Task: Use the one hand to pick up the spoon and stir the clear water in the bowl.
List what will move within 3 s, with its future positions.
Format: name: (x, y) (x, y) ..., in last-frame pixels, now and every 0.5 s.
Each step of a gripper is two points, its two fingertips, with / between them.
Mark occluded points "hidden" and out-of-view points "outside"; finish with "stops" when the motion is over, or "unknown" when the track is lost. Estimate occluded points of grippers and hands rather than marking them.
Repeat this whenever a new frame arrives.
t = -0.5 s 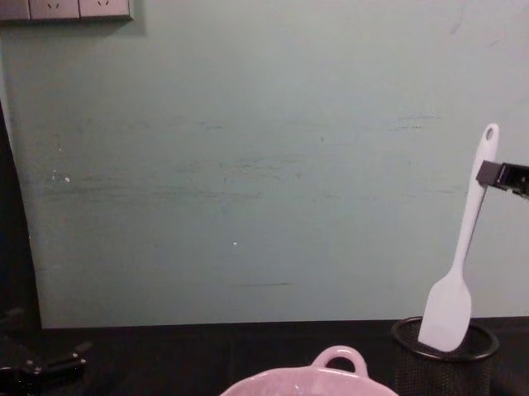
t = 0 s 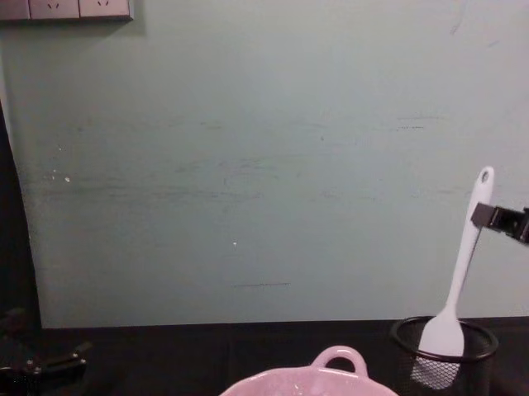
white spatula: (455, 296) (452, 315) (448, 335) (448, 344) (450, 347) stops
robot's right gripper: (479, 212)/(486, 215) (469, 245)/(475, 247) (465, 262)/(471, 264) (462, 262)/(472, 266) (448, 257)/(479, 269) (441, 267)/(491, 268) (514, 265)/outside

